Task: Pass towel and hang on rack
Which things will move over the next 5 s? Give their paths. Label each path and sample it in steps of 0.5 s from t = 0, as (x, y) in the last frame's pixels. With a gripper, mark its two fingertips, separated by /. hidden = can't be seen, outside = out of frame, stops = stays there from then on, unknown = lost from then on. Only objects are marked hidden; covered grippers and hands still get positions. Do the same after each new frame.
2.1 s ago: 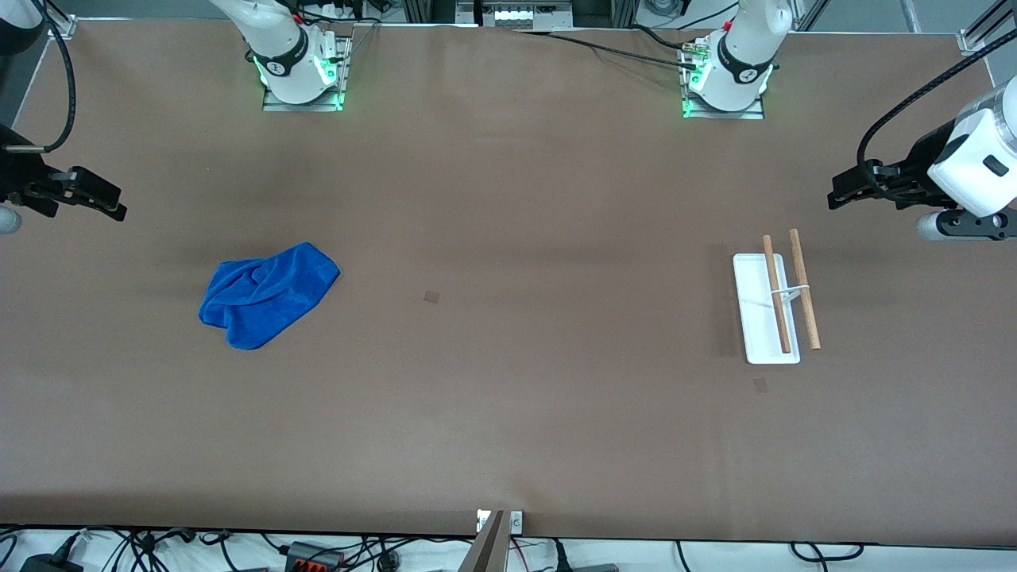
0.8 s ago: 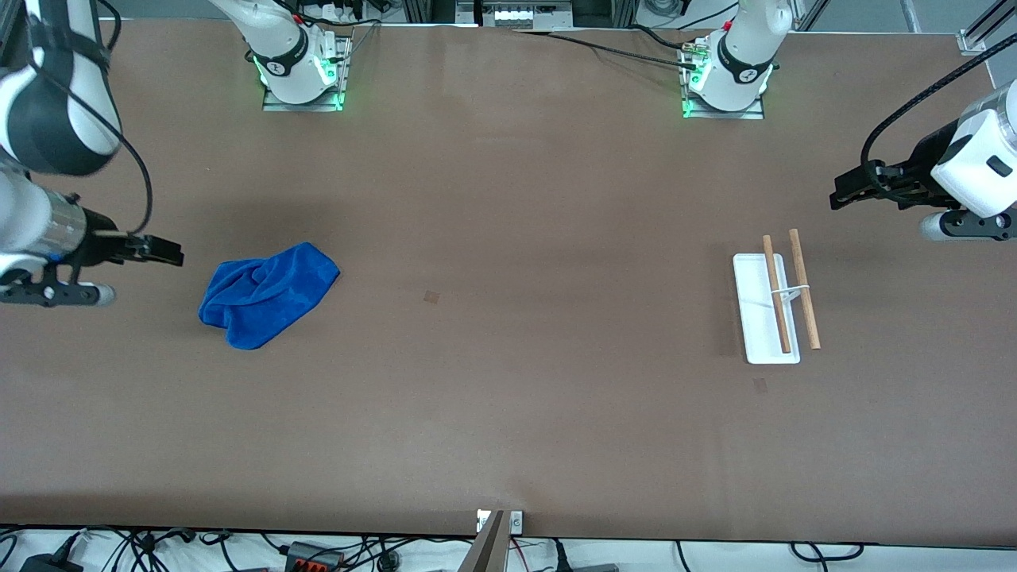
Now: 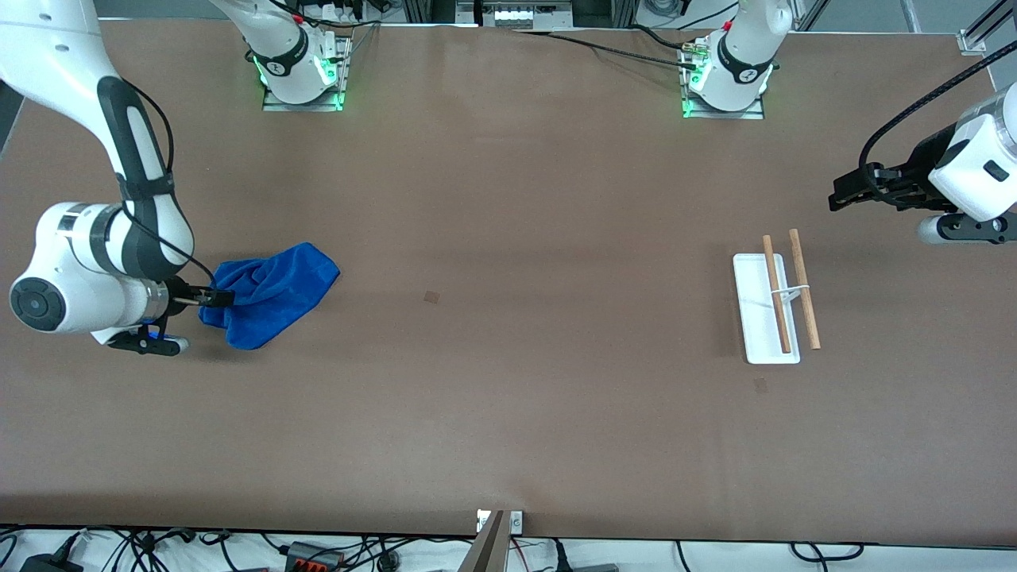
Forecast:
blue towel: (269, 294) (269, 294) (269, 294) (269, 295) (269, 297) (289, 308) (373, 321) (481, 291) (540, 272) (551, 268) (550, 268)
robot's left gripper: (833, 204)/(894, 205) (832, 204)/(893, 204) (831, 203)/(892, 204) (830, 203)/(891, 204) (830, 197)/(891, 198) (829, 192)/(889, 193) (811, 203)/(868, 207) (775, 206)/(827, 220) (706, 197)/(734, 245) (641, 212)/(651, 268) (608, 238)/(617, 292)
robot's right gripper: (187, 289)/(229, 295) (196, 310)/(236, 317) (200, 315)/(237, 322) (211, 318)/(230, 321) (219, 317)/(222, 318) (236, 312)/(239, 312) (354, 302)/(357, 301) (480, 262)/(483, 259) (546, 232)/(549, 230) (550, 240)/(553, 237) (550, 240)/(553, 237)

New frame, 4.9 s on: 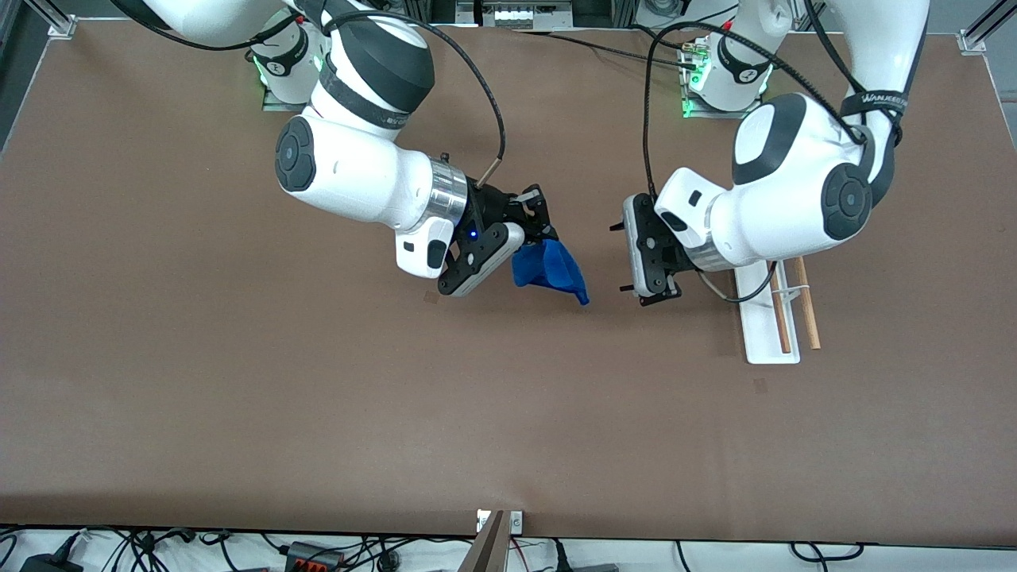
blue towel: (550, 268) (550, 268) (549, 272) (547, 279) (545, 286) (560, 298) (682, 294) (793, 258) (821, 221) (815, 217) (816, 241)
robot's left gripper: (614, 231)/(623, 286) (593, 257)/(601, 309) (566, 260)/(573, 313) (542, 256)/(544, 289) (541, 271)/(542, 274) (564, 288)/(564, 290) (673, 286)/(674, 288) (805, 245)/(806, 247) (833, 197)/(834, 198) (827, 198)/(829, 199) (849, 229)/(851, 230)
robot's right gripper: (550, 240)/(553, 237) (550, 240)/(553, 237) (548, 242)/(551, 239) (550, 248)/(554, 246) (552, 253)/(555, 251) (540, 262)/(565, 241) (465, 298)/(508, 270) (338, 314)/(384, 295) (242, 310)/(299, 301) (152, 314)/(213, 313) (114, 294)/(171, 304)

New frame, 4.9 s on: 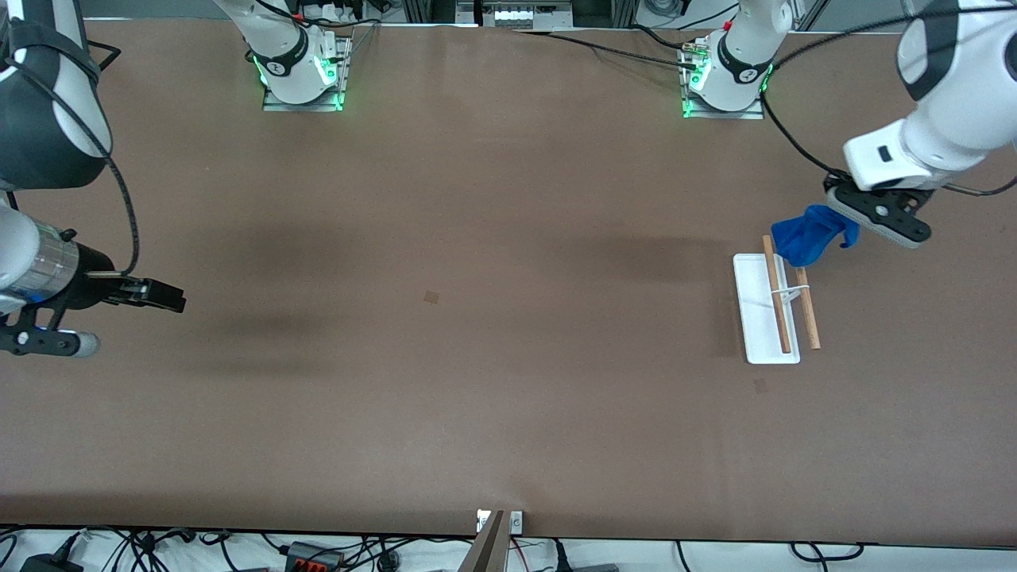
blue towel: (812, 235) (830, 256) (840, 266) (845, 267) (835, 269) (814, 273) (800, 278) (796, 285) (789, 291) (783, 290) (782, 282)
robot's left gripper: (834, 222)/(836, 223) (860, 250)/(862, 251) (896, 251)/(897, 252) (889, 253)/(891, 254) (839, 253)/(841, 254) (806, 256)/(808, 257) (787, 266)/(789, 266) (782, 276)/(785, 278) (788, 278)/(795, 281) (777, 271)/(812, 286) (794, 259)/(833, 275)
robot's right gripper: (122, 299)/(180, 306) (54, 279)/(120, 288) (28, 242)/(97, 249) (56, 209)/(122, 214) stops

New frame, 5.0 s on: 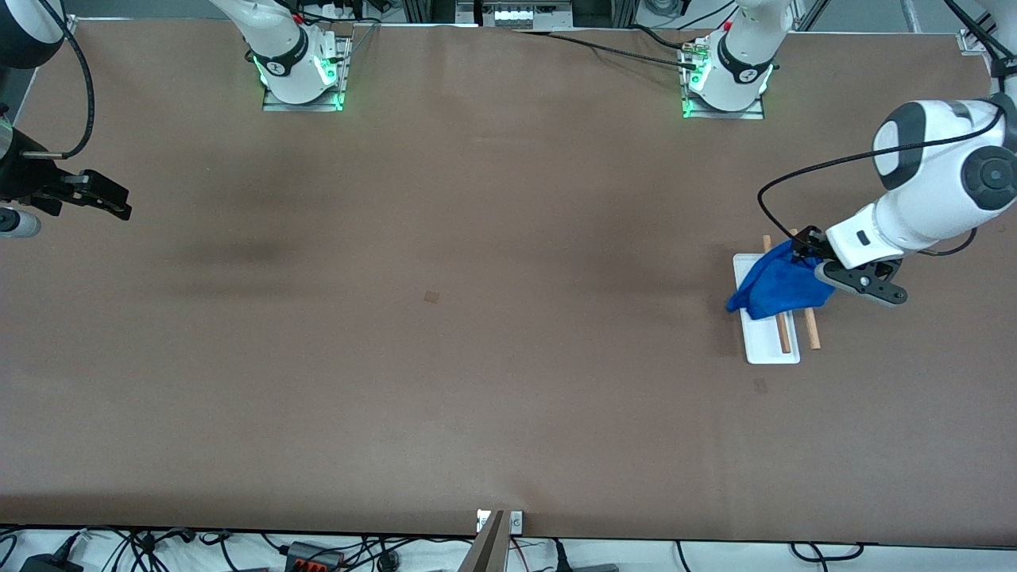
robot's left gripper: (795, 259)/(834, 274) (811, 251)/(852, 267) (829, 243)/(881, 262) (842, 232)/(896, 252) (835, 228)/(891, 246) (864, 215)/(926, 226) (875, 215)/(935, 219) (860, 213)/(917, 216) (850, 210)/(905, 202) stops

